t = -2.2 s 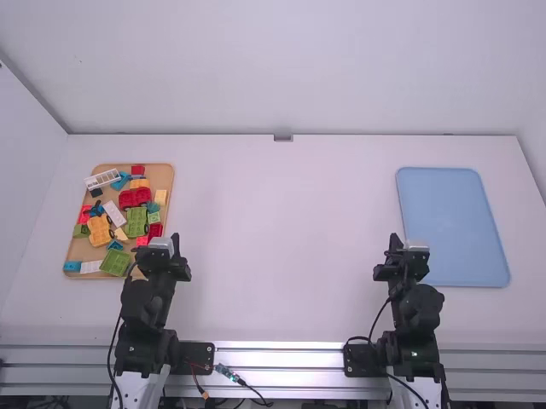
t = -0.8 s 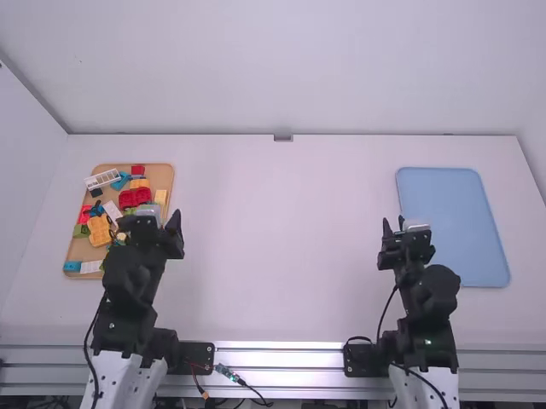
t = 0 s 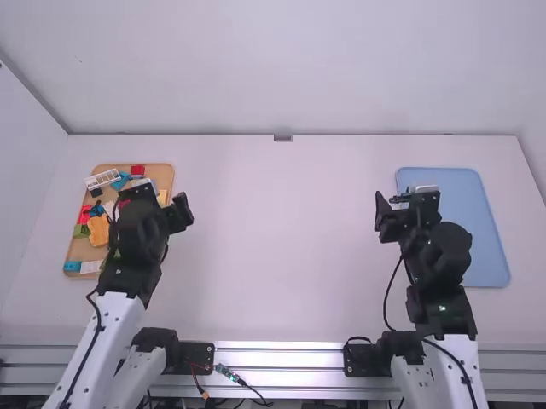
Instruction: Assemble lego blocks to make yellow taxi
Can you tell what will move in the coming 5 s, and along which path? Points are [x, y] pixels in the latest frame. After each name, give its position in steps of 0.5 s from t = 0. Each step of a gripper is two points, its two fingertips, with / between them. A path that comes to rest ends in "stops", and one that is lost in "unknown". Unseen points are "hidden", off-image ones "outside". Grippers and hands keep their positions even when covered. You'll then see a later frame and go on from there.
robot's left gripper: [152, 204]/[182, 195] [145, 207]/[180, 193] [103, 209]/[139, 188] [51, 228]/[86, 203] [61, 234]/[94, 217] [79, 231]/[109, 219] [83, 237]/[110, 226] [84, 240]/[112, 228] [87, 242]/[115, 231] [90, 243]/[116, 233] [92, 240]/[111, 232]
robot's right gripper: [377, 194]/[405, 190] [380, 159]/[422, 156] [369, 162]/[410, 160] [365, 164]/[404, 161] stops

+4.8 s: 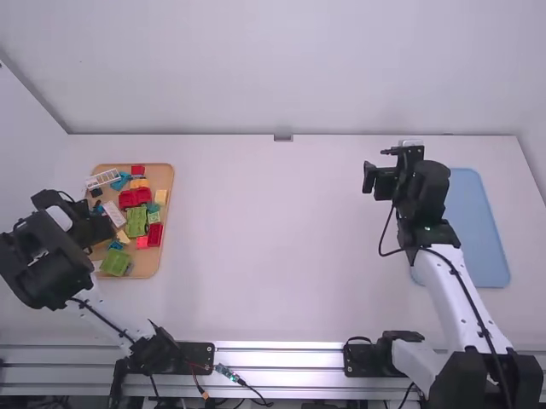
yellow wheeled car base: hidden hidden hidden [184, 188] [278, 243] [282, 259] stops
robot's left gripper: [90, 241]/[113, 232] [93, 239]/[111, 232] [88, 236]/[106, 226] [174, 194]/[193, 200] [269, 237]/[272, 257] [278, 248]/[279, 268] [274, 253]/[275, 275] [263, 244]/[263, 277] [173, 168]/[202, 192] [98, 192]/[133, 182] [128, 180]/[158, 176]

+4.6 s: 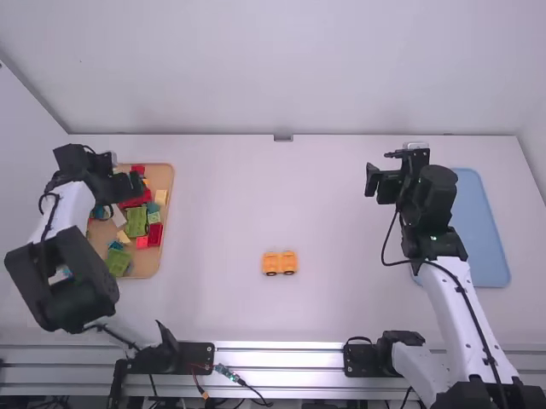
pale yellow brick: [160, 197] [160, 197] [160, 197] [160, 197] [160, 197] [158, 198] [158, 199] [158, 199] [157, 198] [164, 192] [207, 207]
robot's left gripper: [110, 193]/[142, 184] [131, 178]/[161, 174] [151, 185]/[171, 184] [153, 191]/[169, 191] [152, 193]/[167, 192] [149, 194]/[163, 193] [152, 200]/[166, 200] [152, 201]/[166, 201] [155, 200]/[164, 200] [151, 190]/[160, 190] [201, 190]/[209, 194]

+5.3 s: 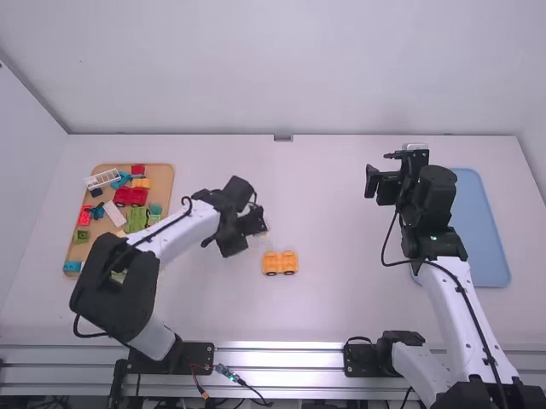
pale yellow brick: [253, 240] [245, 263] stops
robot's left gripper: [232, 237]/[236, 246] [239, 259]/[238, 269] [239, 260]/[238, 276] [241, 240]/[241, 274] [237, 234]/[240, 270] [246, 245]/[247, 280] [248, 252]/[248, 283] [248, 256]/[248, 275] [248, 259]/[248, 275] [249, 261]/[248, 273] [250, 265]/[250, 275]
robot's right gripper: [368, 166]/[408, 163] [367, 167]/[407, 163] [363, 167]/[403, 163] [357, 175]/[396, 167] [320, 227]/[337, 194] [298, 258]/[304, 225] [289, 276]/[292, 244] stops

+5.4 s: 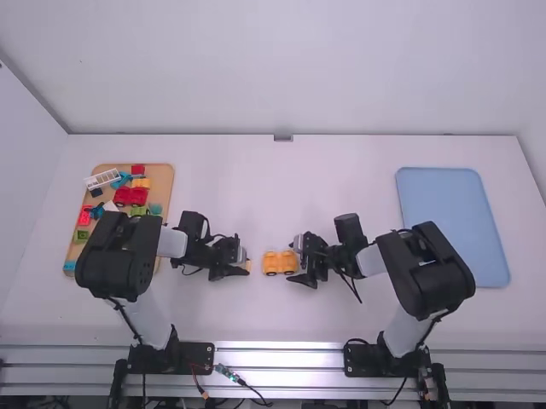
pale yellow brick: [243, 265] [249, 261] [255, 256] [261, 253] [265, 253] [268, 253] stops
robot's left gripper: [249, 263]/[249, 270] [248, 262]/[248, 270] [250, 245]/[250, 254] [266, 249]/[266, 258] [274, 252]/[274, 261] [274, 249]/[274, 258] [275, 251]/[275, 260] stops
robot's right gripper: [287, 278]/[289, 246] [287, 278]/[290, 246] [285, 274]/[288, 242] [279, 276]/[280, 247] [277, 270]/[278, 252] stops

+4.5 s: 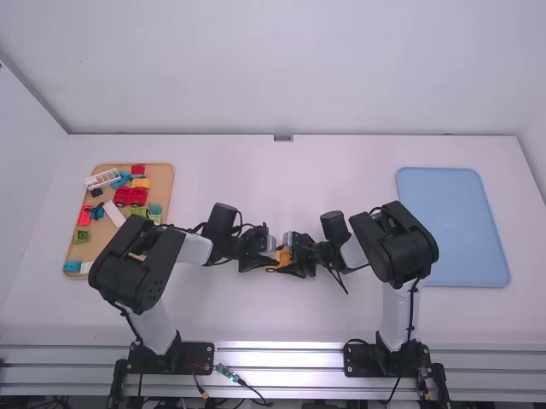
robot's left gripper: [278, 253]/[278, 262] [278, 252]/[278, 261] [276, 240]/[277, 264] [276, 253]/[276, 253] [278, 256]/[278, 256] [277, 258]/[277, 258] [276, 256]/[276, 256] [267, 215]/[271, 227] [215, 186]/[242, 208] [150, 196]/[185, 194] [131, 209]/[164, 195]
robot's right gripper: [277, 268]/[278, 250] [277, 268]/[278, 250] [277, 268]/[278, 250] [277, 268]/[278, 250] [278, 268]/[279, 250] [278, 267]/[279, 249] [278, 268]/[279, 250] [277, 269]/[278, 250] [279, 272]/[282, 243] [303, 267]/[316, 240] [307, 240]/[329, 217]

